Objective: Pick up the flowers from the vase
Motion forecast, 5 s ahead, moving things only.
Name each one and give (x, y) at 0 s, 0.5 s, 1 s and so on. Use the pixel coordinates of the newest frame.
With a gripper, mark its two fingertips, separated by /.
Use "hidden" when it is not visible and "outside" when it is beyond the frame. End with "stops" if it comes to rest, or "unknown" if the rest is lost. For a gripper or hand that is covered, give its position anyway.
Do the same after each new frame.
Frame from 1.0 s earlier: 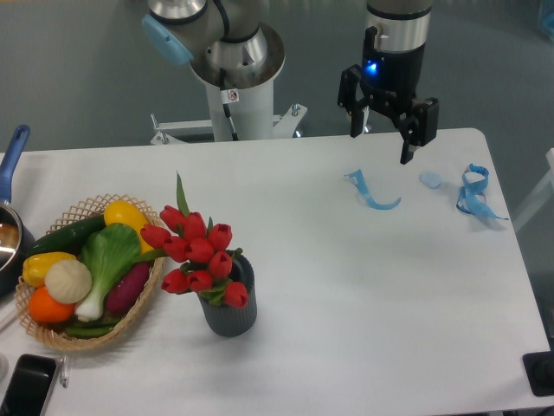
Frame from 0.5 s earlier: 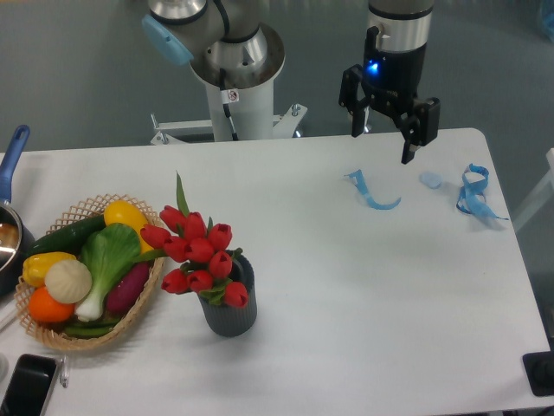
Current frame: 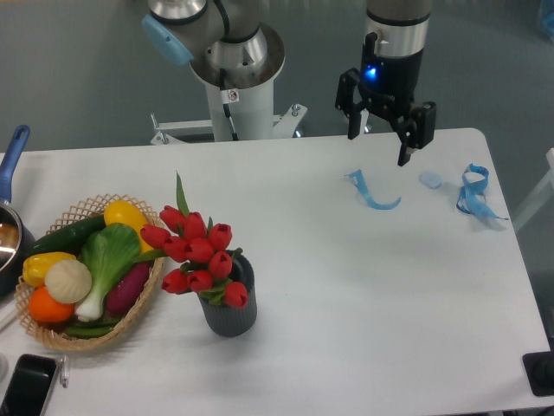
gripper: (401, 162)/(355, 138) (389, 170)/(339, 147) (363, 192)/(311, 171) (340, 224)/(288, 202) (301, 248)/(255, 221) (272, 258)/(228, 226) (256, 263)/(215, 229) (247, 279)/(208, 244) (233, 282)/(195, 245) (231, 284)/(197, 251) (222, 279)/(206, 264)

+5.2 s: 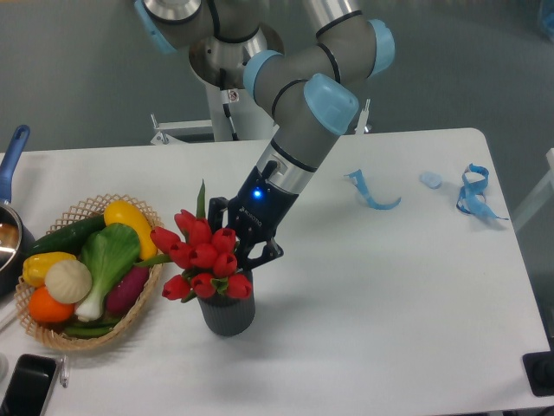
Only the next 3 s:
red tulip bouquet: (202, 257) (207, 248) (217, 225) (217, 212) (216, 185) (235, 157) (313, 146)
gripper: (224, 279)/(209, 266) (227, 275)/(212, 262) (235, 254)/(217, 240) (233, 248)/(212, 234) (229, 226)/(208, 212) (235, 197)/(212, 185) (348, 184)/(322, 176)

